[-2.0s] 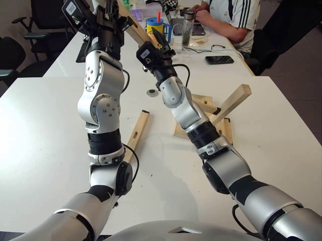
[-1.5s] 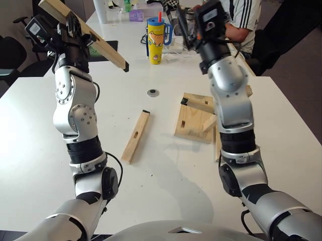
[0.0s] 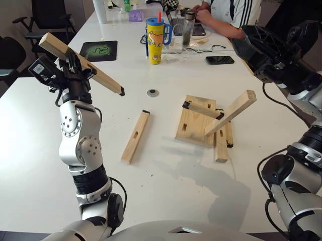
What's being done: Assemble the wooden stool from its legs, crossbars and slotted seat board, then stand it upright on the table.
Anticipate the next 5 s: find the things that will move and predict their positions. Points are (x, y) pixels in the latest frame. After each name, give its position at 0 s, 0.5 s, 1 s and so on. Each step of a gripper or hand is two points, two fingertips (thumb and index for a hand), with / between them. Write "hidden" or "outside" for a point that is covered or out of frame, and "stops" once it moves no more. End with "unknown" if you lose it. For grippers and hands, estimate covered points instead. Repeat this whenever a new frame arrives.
wooden stool leg: (81, 66) (72, 71) (63, 74) (77, 70) (83, 66) (84, 64) (98, 69) (121, 78) (144, 86) (148, 93) (144, 86)
slotted wooden seat board: (197, 120) (197, 120) (196, 120) (190, 113) (186, 108) (184, 106) (182, 108) (179, 110) (177, 112) stops
wooden stool leg: (230, 113) (230, 113) (229, 113) (221, 103) (213, 98) (210, 96) (208, 97) (205, 99) (202, 102) stops
short wooden crossbar: (203, 110) (203, 110) (202, 110) (196, 101) (189, 95) (186, 93) (184, 95) (181, 98) (179, 101) stops
left gripper: (62, 51)/(70, 48) (52, 58)/(58, 55) (43, 63)/(49, 60) (58, 56)/(65, 53) (65, 51)/(72, 49) (66, 50)/(73, 47) (81, 55)/(88, 52) (105, 63)/(113, 60) (129, 72)/(138, 68) (134, 80)/(142, 76) (129, 73)/(137, 69)
right gripper: (233, 39)/(243, 26) (227, 60)/(242, 59) (225, 69)/(240, 65) (213, 61)/(232, 54) (214, 55)/(239, 51) (210, 64)/(234, 65) (207, 73)/(226, 76) (208, 75)/(223, 78) (208, 77)/(219, 80) stops
hand on the left: (197, 10)/(192, 11) (196, 10)/(191, 11) (196, 10)/(191, 11) (195, 10)/(189, 11) (197, 12)/(191, 11) (212, 20)/(207, 19) (222, 27)/(218, 25) (222, 30)/(219, 28) (223, 32)/(220, 30) (222, 27)/(220, 26) outside
hand on the right: (199, 13)/(195, 16) (199, 13)/(195, 16) (198, 14)/(194, 17) (196, 14)/(192, 16) (218, 19)/(215, 23) (239, 44)/(239, 51) (246, 59)/(247, 67) stops

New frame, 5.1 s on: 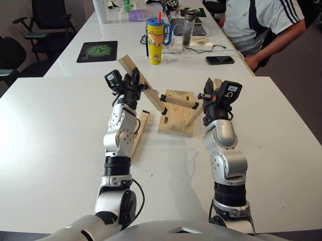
wooden stool leg: (143, 84) (146, 91) (148, 95) (150, 96) (154, 97) (152, 97) (149, 96) (150, 98) stops
wooden stool leg: (203, 103) (203, 103) (203, 102) (202, 102) (200, 99) (198, 99) (196, 98) (196, 99) (197, 99) (198, 101) (199, 102)
short wooden crossbar: (180, 101) (179, 101) (179, 101) (178, 102) (177, 98) (175, 98) (172, 98) (173, 100) (174, 100) (175, 101) (176, 102)
left gripper: (127, 72)/(136, 68) (132, 79)/(141, 76) (135, 83)/(144, 81) (138, 83)/(148, 82) (143, 84)/(153, 83) (141, 85)/(151, 84) (138, 85)/(148, 84) (140, 88)/(150, 87) (141, 88)/(151, 87) (139, 89)/(151, 90) (136, 89)/(150, 92)
right gripper: (209, 78)/(221, 82) (209, 78)/(221, 81) (209, 77)/(220, 81) (207, 78)/(218, 81) (204, 71)/(216, 73) (200, 71)/(212, 73) (196, 71)/(208, 73) (198, 73)/(210, 76) (199, 73)/(210, 76) (201, 75)/(212, 78) (202, 78)/(214, 80)

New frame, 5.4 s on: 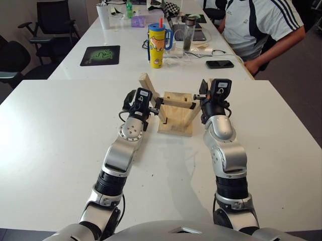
left gripper: (134, 90)/(150, 94) (133, 88)/(152, 95) (130, 92)/(147, 95) (131, 91)/(155, 92) (135, 88)/(167, 87) (138, 93)/(170, 93) (138, 93)/(171, 92) (135, 87)/(169, 84) (135, 82)/(165, 79) (141, 80)/(156, 78) (146, 81)/(158, 81)
hand on the left: outside outside (215, 21)/(212, 21) (209, 19)/(205, 18) (201, 17)/(196, 14) (199, 20)/(192, 14) stops
hand on the right: (245, 63)/(248, 71) (245, 65)/(248, 73) (245, 62)/(248, 71) (244, 60)/(247, 68) (242, 59)/(245, 66) (242, 59)/(245, 65) stops

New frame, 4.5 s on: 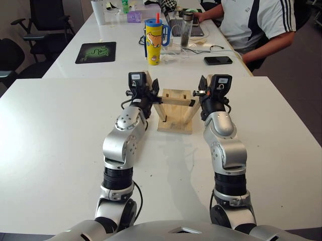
left gripper: (141, 80)/(156, 78) (146, 81)/(158, 81) (147, 79)/(160, 80) (145, 83)/(162, 84) (143, 74)/(159, 73) (113, 37)/(126, 31) (124, 46)/(131, 39) (121, 41)/(131, 32) (128, 46)/(141, 40) (125, 41)/(138, 35) (126, 41)/(140, 36)
hand on the left: (199, 20)/(192, 14) (200, 20)/(193, 14) (200, 20)/(193, 14) (198, 17)/(192, 12) (197, 16)/(191, 11) (196, 15)/(190, 10) (199, 14)/(194, 12) (206, 18)/(204, 20) (209, 19)/(207, 22) (201, 13)/(197, 14) (196, 12)/(192, 11)
hand on the right: (241, 56)/(243, 62) (243, 57)/(245, 63) (243, 57)/(245, 63) (242, 55)/(244, 61) (242, 55)/(244, 61) (241, 56)/(243, 62) (229, 40)/(228, 43) (217, 20)/(213, 23) (212, 12)/(207, 15) (205, 13)/(200, 15) (202, 16)/(197, 18)

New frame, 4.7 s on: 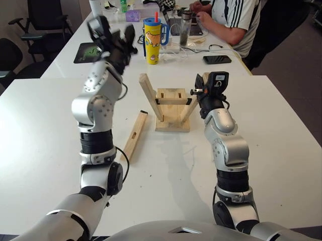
wooden stool leg: (151, 97) (153, 97) (153, 98) (154, 98) (154, 98) (152, 97) (153, 97) (150, 97) (152, 95) (158, 94) (157, 94)
slotted wooden seat board: (172, 110) (173, 110) (174, 110) (175, 111) (175, 111) (172, 110) (173, 110) (173, 113) (178, 120) (187, 128) (185, 128)
wooden stool leg: (196, 98) (197, 98) (198, 98) (198, 99) (199, 100) (198, 99) (199, 99) (195, 103) (186, 113) (179, 122) (176, 122)
short wooden crossbar: (174, 101) (174, 102) (175, 102) (176, 103) (177, 103) (174, 102) (175, 102) (172, 104) (168, 107) (167, 109) (165, 109)
short wooden crossbar: hidden hidden hidden hidden hidden (228, 133) (228, 133) (228, 133) (230, 134) (234, 135) (234, 135)
left gripper: (117, 31)/(130, 25) (132, 48)/(146, 43) (140, 54)/(154, 50) (141, 53)/(156, 50) (143, 53)/(157, 50) (102, 34)/(116, 28) (101, 60)/(117, 57) (127, 90)/(139, 93) (145, 101)/(154, 107) (137, 99)/(146, 105) (130, 119)/(139, 128)
right gripper: (198, 73)/(210, 76) (199, 74)/(211, 77) (200, 75)/(212, 77) (201, 76)/(213, 78) (202, 76)/(214, 79) (198, 77)/(220, 76) (231, 24)/(254, 20) (203, 54)/(217, 45) (172, 76)/(180, 63) (173, 78)/(182, 65) (183, 108)/(189, 96)
hand on the left: (195, 9)/(190, 9) (197, 13)/(193, 13) (198, 14)/(193, 14) (198, 14)/(193, 13) (198, 13)/(192, 13) (195, 10)/(190, 9) (197, 10)/(192, 10) (198, 10)/(192, 10) (198, 10)/(192, 10) (198, 10)/(192, 10) (205, 11)/(200, 13)
hand on the right: (201, 14)/(196, 16) (202, 18)/(198, 20) (203, 20)/(199, 21) (203, 20)/(199, 21) (203, 20)/(199, 21) (201, 17)/(197, 19) (202, 17)/(198, 19) (203, 17)/(199, 19) (204, 17)/(200, 19) (204, 17)/(200, 19) (211, 15)/(207, 17)

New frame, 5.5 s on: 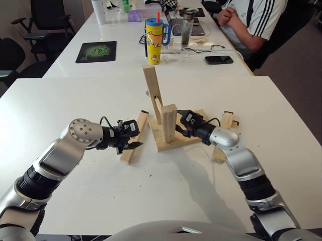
wooden stool leg: (153, 94) (152, 94) (152, 93) (154, 88) (161, 83) (163, 84) (173, 82) (187, 80) stops
slotted wooden seat board: (181, 130) (180, 131) (178, 131) (175, 131) (167, 132) (164, 135) (166, 130) (169, 125) stops
wooden stool leg: (169, 124) (162, 123) (156, 122) (146, 114) (135, 103) (130, 100) (138, 92) (149, 82) stops
short wooden crossbar: (160, 108) (157, 107) (154, 107) (151, 102) (150, 96) (149, 95) (157, 90) (168, 84) stops
wooden stool leg: (135, 137) (135, 137) (134, 137) (132, 136) (127, 135) stops
left gripper: (139, 134)/(143, 144) (145, 134)/(149, 145) (152, 134)/(155, 147) (154, 125)/(160, 137) (156, 105)/(164, 114) (144, 116)/(154, 124) (134, 109)/(145, 114) (129, 87)/(141, 88) (108, 105)/(122, 106) (104, 110)/(119, 110) (104, 110)/(119, 110)
right gripper: (174, 126)/(177, 111) (180, 118)/(185, 106) (187, 109)/(192, 101) (189, 108)/(194, 102) (189, 119)/(192, 112) (195, 116)/(199, 109) (195, 117)/(200, 109) (197, 122)/(207, 115) (231, 114)/(249, 114) (234, 131)/(248, 131) (229, 134)/(241, 134)
hand on the left: (224, 15)/(221, 23) (222, 15)/(219, 23) (220, 14)/(218, 22) (216, 16)/(216, 23) (210, 18)/(211, 23) (207, 18)/(207, 23) (208, 18)/(208, 23) (208, 18)/(208, 23) (206, 17)/(205, 20) (196, 12)/(190, 10) (198, 14)/(192, 13)
hand on the right: (231, 11)/(226, 10) (229, 10)/(223, 10) (227, 9)/(221, 10) (224, 11)/(218, 12) (218, 12)/(213, 14) (215, 11)/(210, 14) (215, 11)/(210, 14) (216, 11)/(211, 14) (215, 11)/(210, 14) (208, 10)/(203, 13) (202, 16)/(197, 18)

